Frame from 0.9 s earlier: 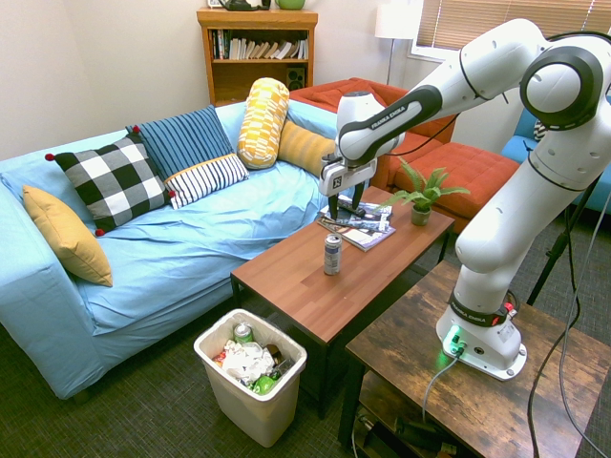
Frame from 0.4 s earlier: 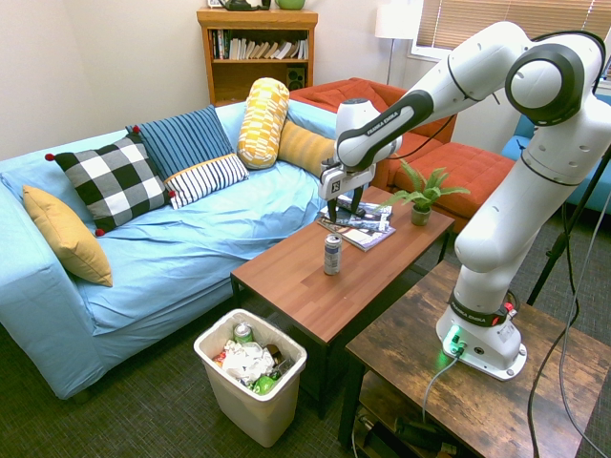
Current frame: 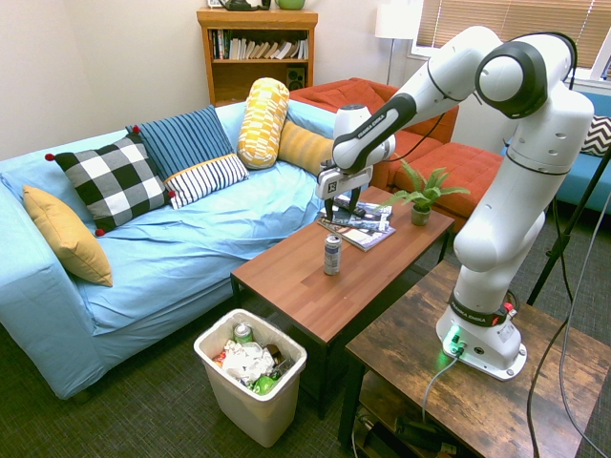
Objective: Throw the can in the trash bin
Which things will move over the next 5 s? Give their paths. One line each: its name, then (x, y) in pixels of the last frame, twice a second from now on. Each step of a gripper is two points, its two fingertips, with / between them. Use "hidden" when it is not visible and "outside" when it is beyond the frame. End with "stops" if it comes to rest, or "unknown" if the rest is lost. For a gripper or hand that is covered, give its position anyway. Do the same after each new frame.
silver drink can: (332, 255) (332, 255) (332, 255) (332, 255) (332, 255) (332, 255) (327, 247) (293, 236) (257, 248) (242, 278) (229, 303)
robot gripper: (330, 221)/(350, 213) (322, 228)/(343, 219) (320, 240)/(340, 231) (322, 250)/(343, 241) (326, 254)/(347, 244) (329, 258)/(347, 249) (324, 252)/(337, 244) (290, 241)/(302, 234) (254, 254)/(266, 246) (240, 285)/(252, 276) (228, 311)/(240, 302)

